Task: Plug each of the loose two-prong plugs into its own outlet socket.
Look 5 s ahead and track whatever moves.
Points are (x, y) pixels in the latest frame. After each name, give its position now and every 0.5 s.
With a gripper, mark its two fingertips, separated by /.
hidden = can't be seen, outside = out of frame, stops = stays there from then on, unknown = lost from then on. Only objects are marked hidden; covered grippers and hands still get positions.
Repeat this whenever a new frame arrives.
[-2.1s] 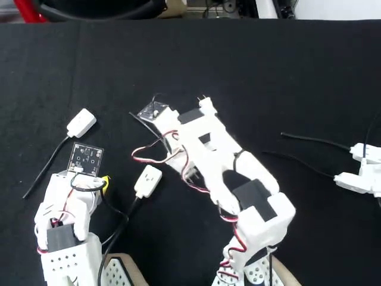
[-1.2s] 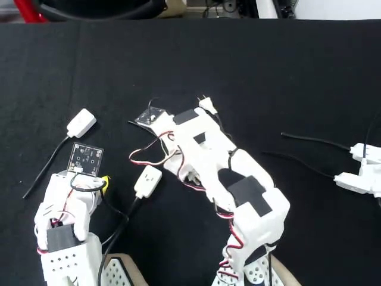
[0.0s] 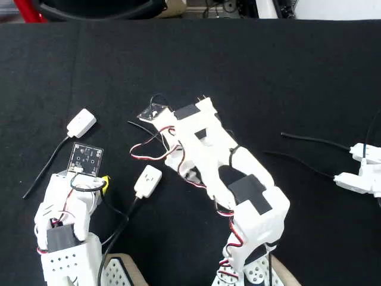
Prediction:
white two-prong plug with black cord: (190, 172) (190, 172) (185, 164) (171, 149) (158, 144) (155, 148) (152, 166) (170, 151) (191, 146) (213, 144) (236, 142)
left gripper: (108, 177)/(100, 179) (108, 177)/(100, 179) (108, 177)/(100, 179) (114, 174)/(100, 172) (132, 170)/(106, 160) (156, 171)/(127, 156) (147, 155)/(113, 143) (146, 164)/(116, 151) (149, 169)/(121, 157) (153, 174)/(128, 162) (157, 178)/(135, 168)
right gripper: (186, 174)/(195, 166) (186, 173)/(194, 167) (182, 166)/(189, 159) (167, 153)/(176, 147) (153, 149)/(163, 143) (152, 152)/(163, 147) (147, 170)/(160, 166) (164, 156)/(177, 151) (185, 150)/(198, 146) (208, 147)/(219, 144) (231, 143)/(240, 141)

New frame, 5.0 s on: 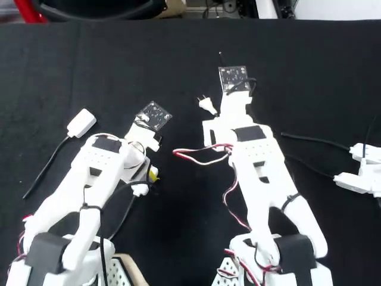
white outlet socket with black cord: (145, 181) (144, 179) (144, 177) (140, 178) (127, 189) (120, 191) (119, 193) (119, 193) (119, 191) (117, 178) (115, 174)
left gripper: (157, 178)/(135, 168) (159, 178)/(137, 167) (162, 178)/(139, 166) (162, 178)/(140, 166) (149, 181)/(131, 170) (141, 198)/(124, 179) (135, 211)/(127, 182) (133, 205)/(125, 182) (131, 199)/(124, 184) (126, 185)/(120, 174) (123, 181)/(119, 171)

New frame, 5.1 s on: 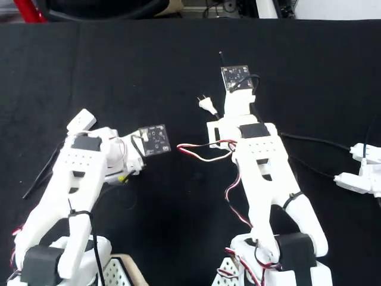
white two-prong plug with black cord: (239, 140) (239, 140) (242, 138) (245, 136) (227, 146) (182, 169) (171, 171) (170, 169) (172, 166) (175, 163) (175, 169)
white outlet socket with black cord: (114, 173) (115, 173) (138, 177) (158, 179) (164, 177) (164, 177) (164, 177) (164, 177) (164, 177) (164, 177) (167, 179)
left gripper: (123, 181)/(118, 170) (124, 180)/(120, 170) (149, 185)/(143, 174) (168, 189)/(159, 175) (157, 192)/(139, 171) (119, 196)/(101, 181) (103, 198)/(87, 186) stops
right gripper: (235, 141)/(244, 139) (235, 141)/(244, 139) (238, 139)/(247, 137) (240, 137)/(249, 135) (223, 148)/(232, 144) (177, 174)/(186, 167) (167, 177)/(176, 170) (167, 173)/(175, 167) (168, 170)/(177, 163) (171, 167)/(180, 161) (172, 172)/(180, 166)

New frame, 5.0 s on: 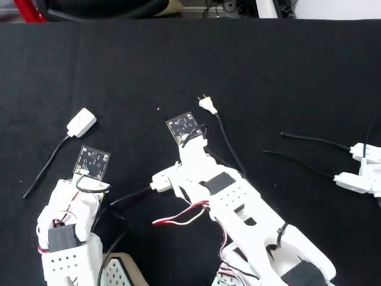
white two-prong plug with black cord: (175, 169) (198, 166) (243, 171) (303, 182) (339, 188) (342, 186) stops
white outlet socket with black cord: (167, 179) (191, 176) (235, 179) (294, 186) (329, 190) stops
white two-prong plug with black cord: (208, 105) (208, 105) (212, 107) (219, 111) (224, 113) stops
right gripper: (172, 172)/(180, 166) (195, 169)/(203, 164) (239, 174)/(248, 169) (298, 183)/(308, 181) (330, 186)/(346, 186) (291, 164)/(312, 167) (241, 130)/(258, 139) (233, 113)/(242, 125) (227, 110)/(235, 123) (229, 108)/(236, 121) (233, 108)/(236, 122)

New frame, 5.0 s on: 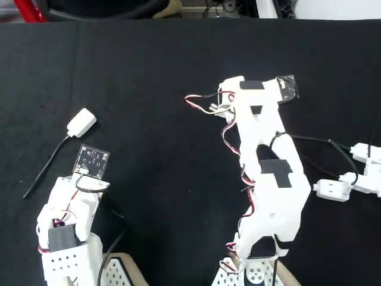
white two-prong plug with black cord: (224, 113) (224, 113) (222, 114) (209, 122) (203, 141) (197, 161) stops
right gripper: (233, 108)/(236, 122) (229, 110)/(232, 120) (226, 111)/(229, 119) (210, 119)/(216, 124) (201, 139)/(209, 139) (193, 160)/(201, 155) (192, 160)/(201, 154) (192, 160)/(201, 155) (191, 161)/(202, 155) (190, 161)/(203, 155) (190, 160)/(205, 154)

